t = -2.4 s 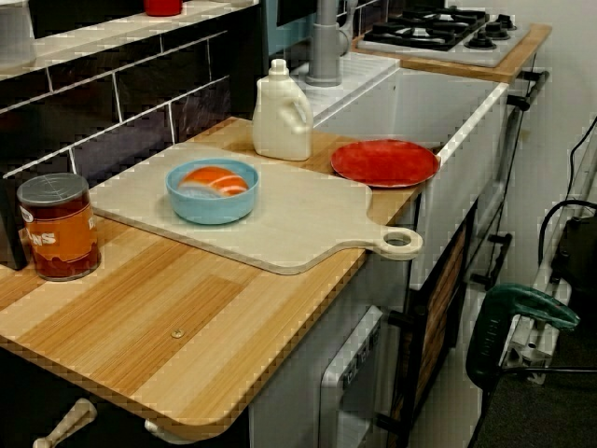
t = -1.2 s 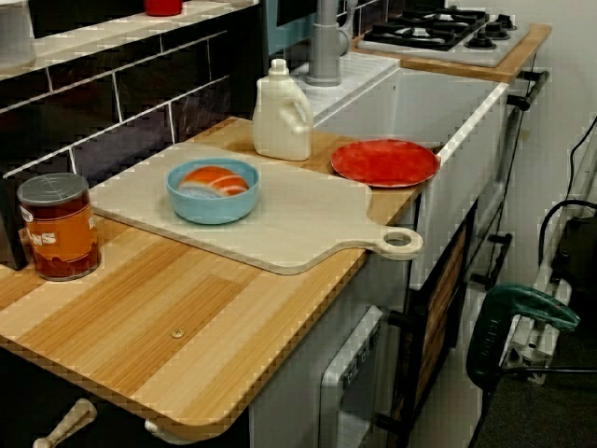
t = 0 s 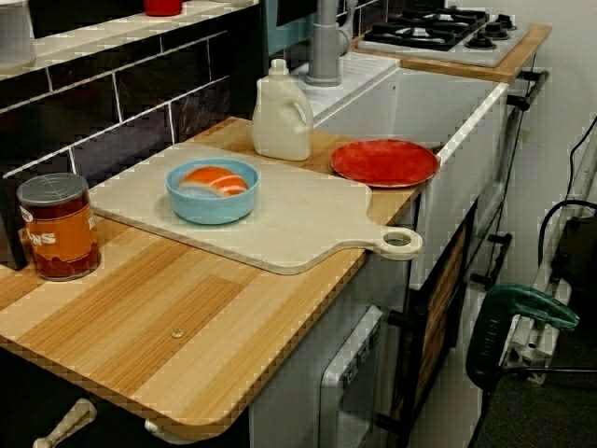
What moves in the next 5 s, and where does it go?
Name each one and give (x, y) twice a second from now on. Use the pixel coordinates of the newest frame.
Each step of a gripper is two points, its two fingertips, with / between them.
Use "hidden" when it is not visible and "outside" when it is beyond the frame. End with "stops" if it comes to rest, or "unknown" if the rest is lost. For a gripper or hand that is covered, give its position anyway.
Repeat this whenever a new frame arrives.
white plastic jug: (282, 115) (282, 115) (282, 115) (282, 115) (282, 115) (282, 115) (282, 115) (282, 115) (283, 117) (283, 119) (277, 77)
black robot gripper: outside outside (282, 31)/(318, 16) (284, 44)/(319, 29) (282, 59)/(316, 45) (276, 72)/(310, 58) (268, 83)/(302, 68) (262, 93)/(294, 78) (261, 101)/(287, 87) (260, 109)/(281, 95) (251, 68)/(271, 55)

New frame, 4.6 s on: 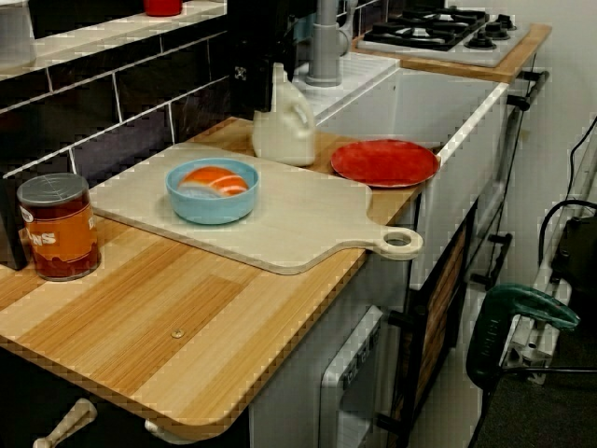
white plastic jug: (284, 119) (275, 66) (287, 55) (305, 55) (260, 86) (200, 125) (181, 166) (173, 208) (170, 236) (169, 239) (164, 242)
black robot gripper: (259, 110)/(280, 97) (248, 57)/(268, 45) (259, 43)/(280, 31) (274, 39)/(297, 27) (228, 67)/(259, 51) (167, 103)/(207, 82) (148, 143)/(193, 120) (140, 184)/(188, 159) (137, 211)/(187, 185) (135, 210)/(188, 186) (129, 205)/(186, 184)

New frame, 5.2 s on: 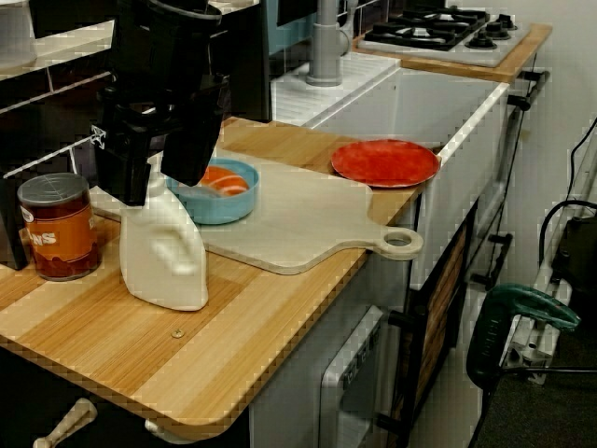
black robot gripper: (127, 203)/(185, 183) (128, 153)/(186, 134) (128, 104)/(187, 84) (144, 94)/(200, 74) (170, 110)/(221, 91) (192, 132)/(238, 114) (199, 179)/(239, 160) (197, 181)/(238, 162) (195, 182)/(236, 164) (192, 183)/(233, 165) (198, 189)/(237, 172)

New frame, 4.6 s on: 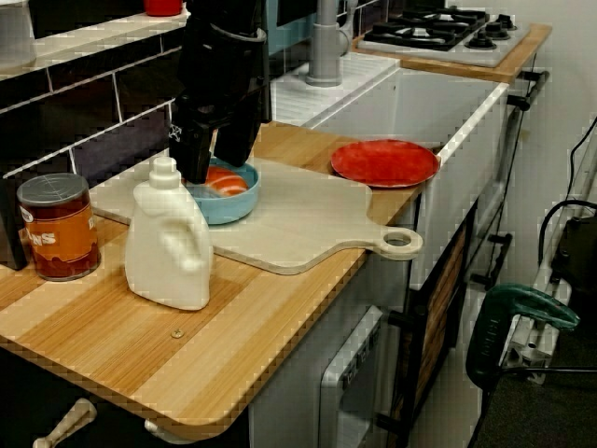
toy salmon sushi: (213, 185) (216, 185) (219, 186) (215, 152) (211, 119) (237, 100) (283, 91) (330, 91) (365, 95) (379, 107) (394, 119)
black robot gripper: (191, 183)/(232, 165) (200, 190)/(238, 174) (208, 197)/(244, 182) (203, 162)/(241, 145) (199, 127)/(238, 109) (225, 107)/(263, 89) (272, 97)/(307, 80) (320, 95)/(354, 81) (354, 99)/(388, 86) (369, 110)/(401, 98) (383, 121)/(415, 110)

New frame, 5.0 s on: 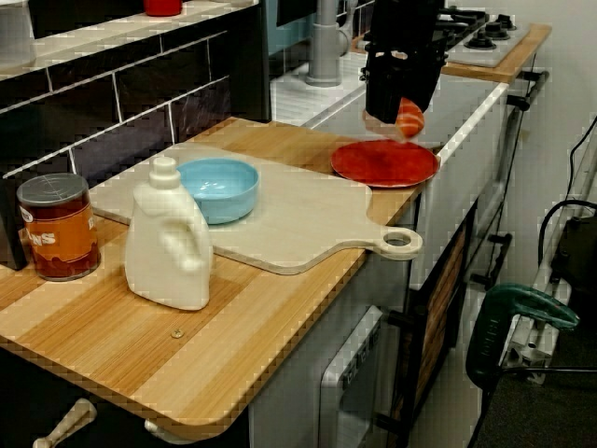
toy salmon sushi: (394, 119) (387, 140) (383, 154) (383, 158) stops
black robot gripper: (383, 121)/(415, 110) (376, 142)/(407, 131) (365, 146)/(396, 134) (348, 125)/(380, 112) (331, 104)/(365, 91) (287, 110)/(321, 96) (242, 116)/(278, 101) (206, 122)/(244, 107) (210, 138)/(248, 122) (216, 158)/(255, 144) (215, 167)/(253, 152)

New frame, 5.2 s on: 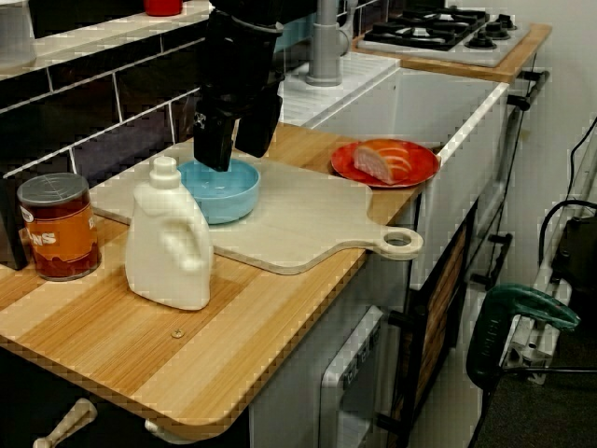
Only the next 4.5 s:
light blue bowl: (214, 190) (214, 190) (217, 187) (227, 177) (237, 167) (242, 162) (236, 168) stops
black robot gripper: (215, 170)/(252, 156) (219, 176)/(256, 161) (229, 177)/(265, 161) (248, 168)/(282, 152) (267, 159)/(299, 143) (278, 149)/(310, 132) (263, 138)/(296, 122) (247, 135)/(283, 120) (243, 154)/(278, 140) (243, 173)/(276, 161)

